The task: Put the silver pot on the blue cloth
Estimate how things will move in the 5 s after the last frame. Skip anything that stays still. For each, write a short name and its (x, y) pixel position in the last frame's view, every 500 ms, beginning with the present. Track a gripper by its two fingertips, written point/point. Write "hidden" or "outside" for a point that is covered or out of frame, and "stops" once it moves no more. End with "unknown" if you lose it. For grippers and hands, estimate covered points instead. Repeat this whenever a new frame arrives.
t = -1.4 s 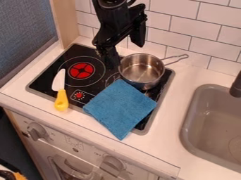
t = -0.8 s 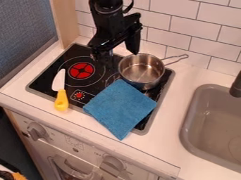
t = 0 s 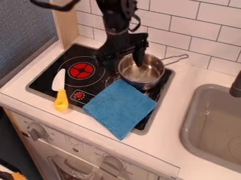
silver pot: (142, 71) (142, 71) (142, 71) (147, 68) (151, 66) (155, 63) (147, 75) (135, 91) (124, 106) (118, 107) (117, 108)
black robot gripper: (111, 73)/(139, 67) (108, 79)/(133, 70) (117, 77)/(129, 72) (121, 75)/(131, 71) (125, 73)/(134, 69) (130, 71)/(136, 68) (120, 85)/(126, 82) (107, 103)/(114, 100) (94, 121)/(101, 117) (90, 121)/(101, 114) (84, 124)/(105, 110)

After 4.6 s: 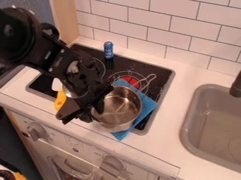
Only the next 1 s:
black robot gripper: (89, 121)/(101, 113) (82, 125)/(106, 109) (80, 109)/(109, 91)

